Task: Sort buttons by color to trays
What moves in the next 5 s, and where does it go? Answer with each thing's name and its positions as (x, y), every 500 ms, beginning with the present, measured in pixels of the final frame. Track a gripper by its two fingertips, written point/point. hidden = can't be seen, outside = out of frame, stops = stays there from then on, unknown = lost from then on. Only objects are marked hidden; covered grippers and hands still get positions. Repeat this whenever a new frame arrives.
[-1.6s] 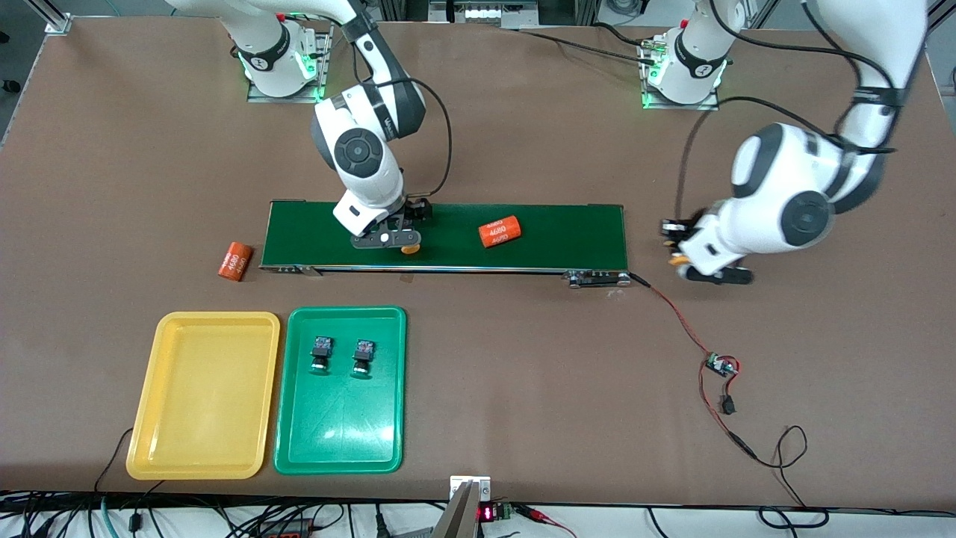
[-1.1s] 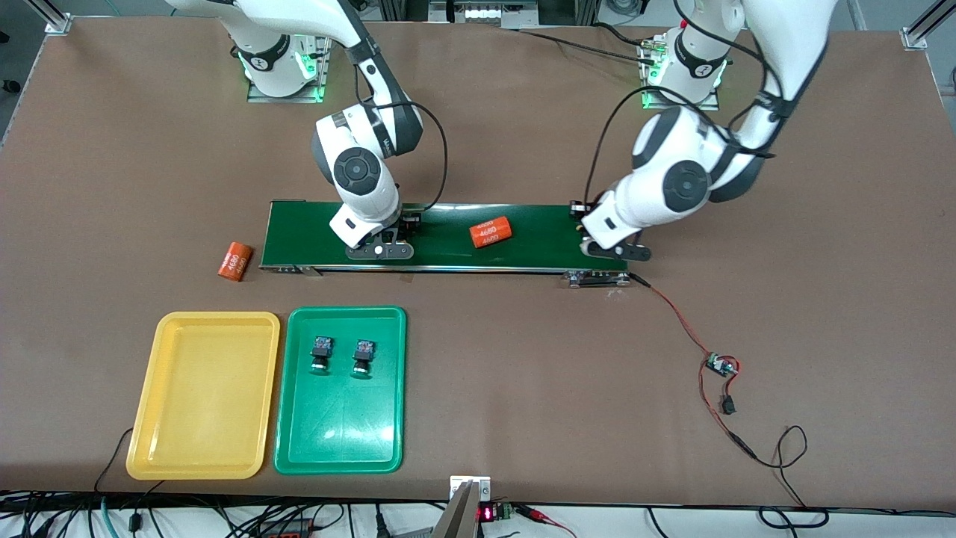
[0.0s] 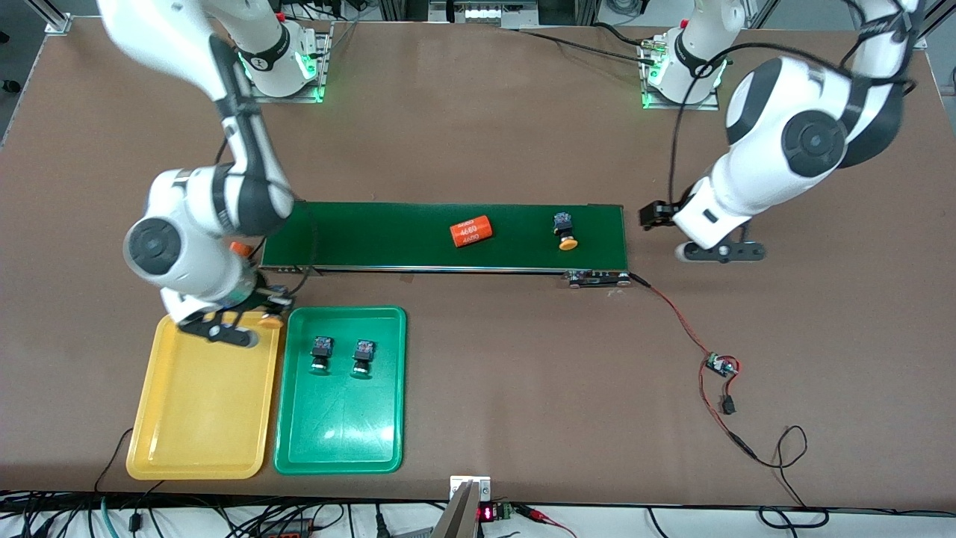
yellow push button with black body: (273, 308) (261, 325) (249, 342) (237, 359) stops
yellow push button with black body: (565, 230) (556, 230) (547, 230) (538, 230) (531, 230) (521, 230) (512, 230) (503, 230) (495, 230) (487, 230) (478, 230)
orange cylinder: (471, 230) (462, 230) (453, 230) (444, 230) (437, 230) (427, 230) (418, 230) (409, 230) (401, 230) (392, 230) (384, 230)
robot's left gripper: (644, 226)/(690, 226) (722, 199)/(777, 204) (794, 182)/(856, 181) (805, 187)/(868, 188) (817, 192)/(881, 194) stops
robot's right gripper: (268, 303)/(286, 308) (220, 332)/(239, 336) (222, 355)/(240, 359) (210, 356)/(248, 364) (178, 334)/(223, 343) (182, 304)/(228, 312) (190, 293)/(239, 299) (216, 273)/(264, 281) (244, 256)/(291, 263) (295, 245)/(341, 251) (326, 235)/(372, 240)

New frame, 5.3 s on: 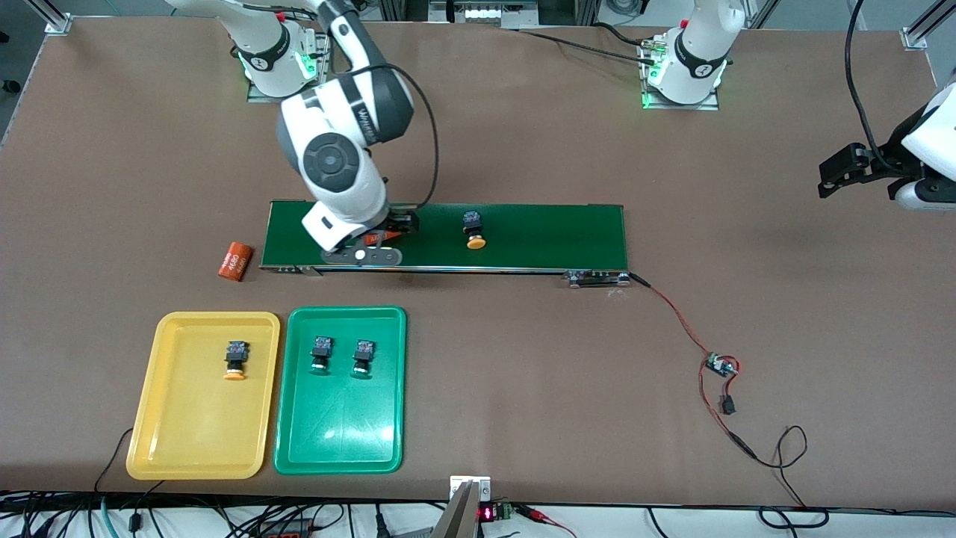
yellow push button with black body: (474, 230) (465, 230) (458, 230) (454, 230) hidden hidden hidden hidden (291, 329) (229, 339) (208, 352)
orange cylinder: (379, 230) (371, 230) (363, 230) (354, 230) (346, 229) (338, 229) (330, 229) (322, 229) (313, 229) (306, 229) (298, 229)
robot's right gripper: (358, 230)/(403, 232) (379, 228)/(423, 230) (400, 219)/(442, 221) (412, 218)/(454, 221) (415, 224)/(455, 227) (416, 229)/(454, 231) (429, 232)/(445, 235) (383, 277)/(401, 283) (279, 326)/(297, 332) (207, 329)/(225, 334) (174, 349)/(192, 353)

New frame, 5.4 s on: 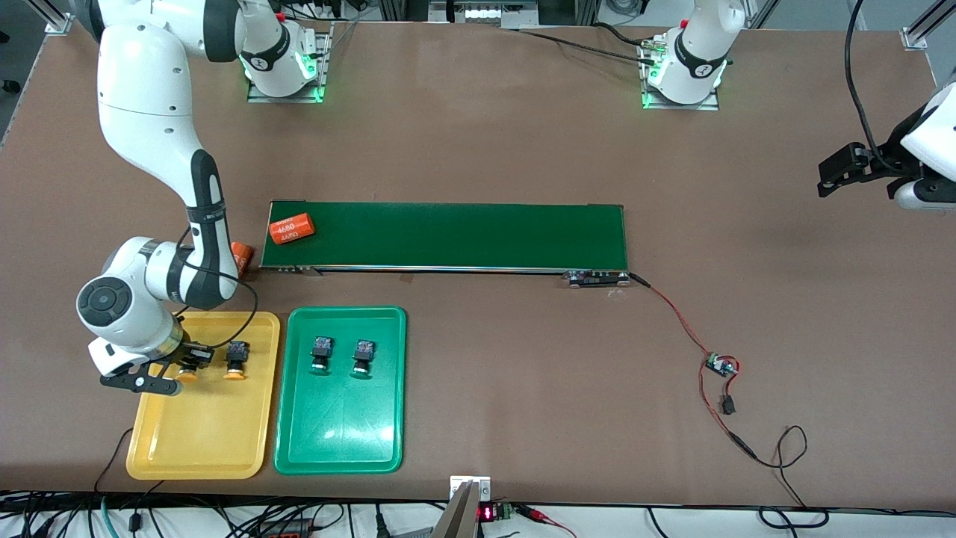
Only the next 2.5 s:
orange cylinder: (291, 229) (283, 228) (275, 228) (267, 227) (253, 233) (254, 238)
robot's right gripper: (180, 361)/(199, 364) (165, 355)/(209, 361) (126, 323)/(175, 331) (73, 281)/(129, 287) (27, 225)/(83, 233) (46, 204)/(102, 210)

